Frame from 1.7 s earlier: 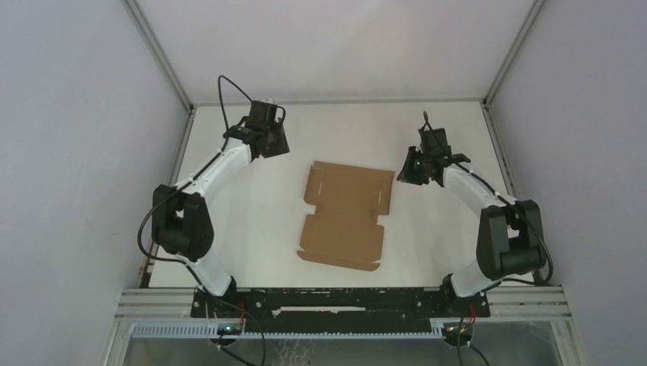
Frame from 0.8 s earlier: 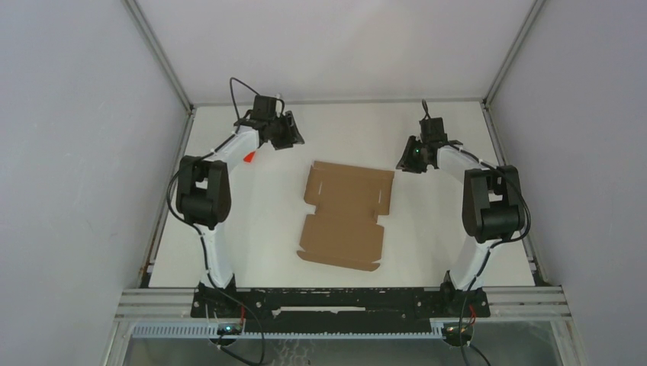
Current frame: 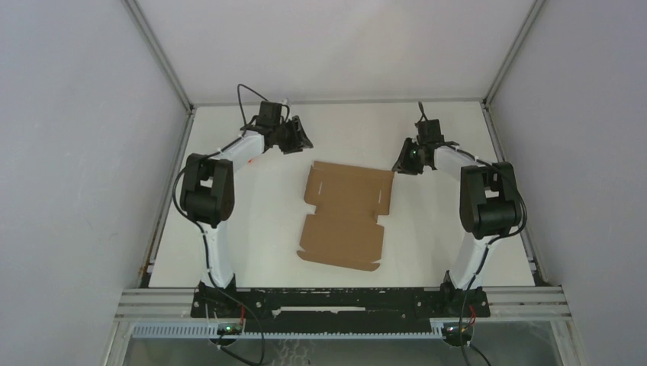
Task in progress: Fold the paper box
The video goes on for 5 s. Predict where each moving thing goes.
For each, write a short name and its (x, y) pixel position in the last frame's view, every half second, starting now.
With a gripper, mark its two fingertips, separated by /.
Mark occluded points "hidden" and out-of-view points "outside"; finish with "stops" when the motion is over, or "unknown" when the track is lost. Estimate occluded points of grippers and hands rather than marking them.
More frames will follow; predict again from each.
robot's left gripper: (303, 149)/(312, 145) (303, 152)/(312, 149) (303, 153)/(312, 149) (304, 156)/(312, 153) (307, 155)/(316, 152) (308, 159)/(317, 155) (313, 158)/(320, 156) (314, 160)/(319, 158) stops
robot's right gripper: (394, 169)/(399, 171) (389, 171)/(393, 172) (389, 170)/(390, 171) (389, 160)/(389, 160) (390, 167)/(390, 167) stops

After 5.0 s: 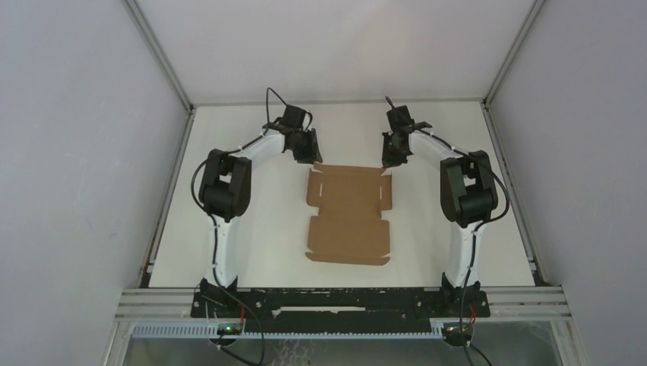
brown cardboard box blank: (350, 214) (350, 214) (349, 213) (350, 215) (350, 215) (351, 215) (352, 215) (358, 216) (364, 219) (369, 222) (369, 226)
robot's left gripper: (315, 162)/(321, 161) (319, 163)/(325, 162) (325, 159)/(332, 158) (328, 162)/(334, 161) (329, 161)/(335, 160) (330, 162)/(336, 161) (331, 162)/(338, 162) (334, 165)/(340, 164) (338, 168)/(344, 167) (328, 159)/(337, 158) (308, 155)/(318, 153)
robot's right gripper: (386, 166)/(386, 166) (383, 167)/(383, 167) (381, 166)/(381, 166) (378, 167)/(380, 167) (376, 167)/(379, 167) (373, 167)/(377, 167) (371, 167)/(376, 168) (370, 167)/(375, 167) (367, 166)/(372, 166) (368, 168)/(373, 168) (368, 168)/(379, 169)

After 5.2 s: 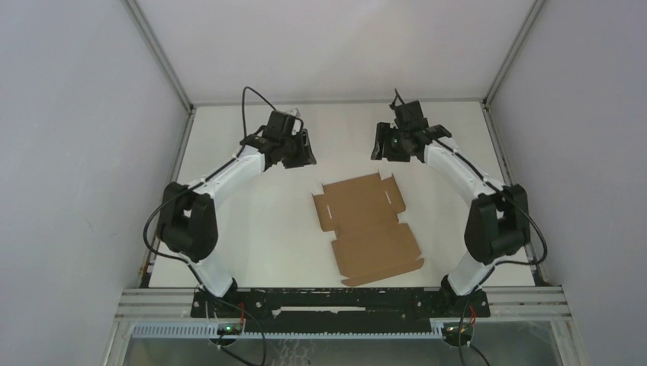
brown cardboard box blank: (368, 228) (368, 228) (368, 228) (368, 228) (368, 228) (368, 228) (369, 224) (368, 215) (365, 206) stops
robot's left gripper: (304, 163)/(315, 161) (313, 154)/(326, 153) (338, 171)/(352, 171) (361, 185)/(373, 186) (367, 191)/(374, 191) (368, 189)/(375, 188) (365, 187)/(372, 185) (348, 181)/(355, 177) (337, 181)/(344, 177) stops
robot's right gripper: (372, 158)/(388, 159) (375, 212)/(398, 218) (384, 206)/(402, 217) (387, 206)/(405, 218) (389, 207)/(409, 219) (390, 207)/(410, 219) (393, 202)/(413, 214) (395, 207)/(416, 220) (399, 211)/(420, 226) (398, 210)/(417, 226) (395, 207)/(411, 221)

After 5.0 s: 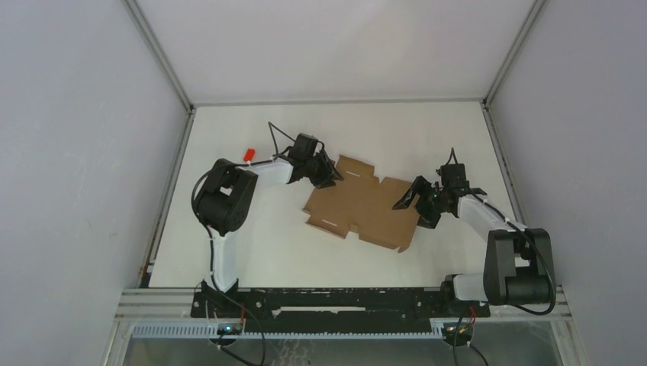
brown cardboard box blank: (363, 204) (362, 203) (365, 197) (365, 196) (361, 196) (358, 195) (368, 176) (372, 185) (372, 194) (370, 188) (367, 198)
robot's left gripper: (336, 183)/(342, 179) (337, 184)/(343, 180) (342, 188)/(348, 183) (350, 193)/(357, 189) (349, 193)/(356, 190) (351, 194)/(358, 191) (335, 164)/(345, 160) (307, 170)/(318, 165) (296, 184)/(307, 180) (283, 199)/(295, 194) (280, 207)/(293, 202)
robot's right gripper: (395, 207)/(411, 221) (392, 210)/(396, 214) (399, 195)/(399, 195) (396, 188)/(396, 188) (388, 186)/(388, 186) (380, 183)/(380, 183) (394, 155)/(394, 155) (380, 169)/(380, 169) (381, 167)/(381, 167) (373, 173)/(373, 173) (368, 180)/(368, 180)

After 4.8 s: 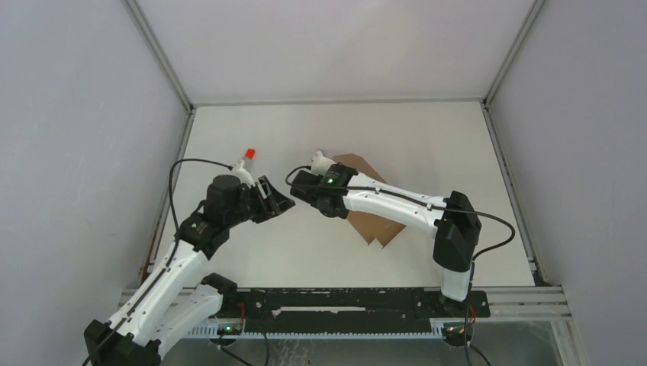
brown cardboard box blank: (368, 198) (366, 196) (366, 196) (369, 201) (375, 201) (374, 199) (373, 200) (374, 205) (373, 207) (373, 209) (373, 213)
robot's left gripper: (280, 207)/(293, 202) (289, 212)/(302, 207) (310, 216)/(324, 212) (327, 201)/(338, 196) (326, 205)/(335, 198) (343, 203)/(352, 196) (352, 205)/(360, 198) (353, 206)/(361, 199) (356, 206)/(363, 200) (357, 208)/(365, 202) (354, 217)/(363, 211)
robot's right gripper: (370, 182)/(370, 182) (366, 181)/(366, 181) (367, 186)/(367, 186) (373, 190)/(373, 190) (382, 188)/(382, 188) (385, 185)/(385, 185) (374, 190)/(374, 190) (370, 196)/(370, 196) (362, 203)/(362, 203) (358, 206)/(358, 206) (360, 210)/(360, 210)

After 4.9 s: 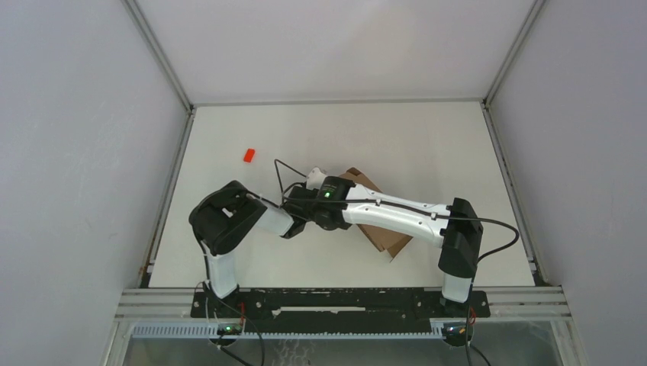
brown cardboard box blank: (373, 212) (376, 215) (384, 207) (382, 199) (375, 199) (385, 189) (382, 182) (374, 187) (366, 195) (373, 178) (375, 175)
robot's left gripper: (355, 217)/(363, 210) (355, 219)/(363, 212) (356, 219)/(364, 212) (349, 223)/(358, 216) (340, 219)/(348, 212) (341, 219)/(349, 212) (328, 219)/(333, 210) (323, 219)/(327, 210) (317, 219)/(321, 209) stops
robot's right gripper: (360, 209)/(360, 209) (366, 207)/(366, 207) (386, 192)/(386, 192) (383, 185)/(383, 185) (371, 191)/(371, 191) (384, 183)/(384, 183) (383, 177)/(383, 177) (371, 185)/(371, 185) (364, 193)/(364, 193) (374, 177)/(374, 177) (362, 171)/(362, 171)

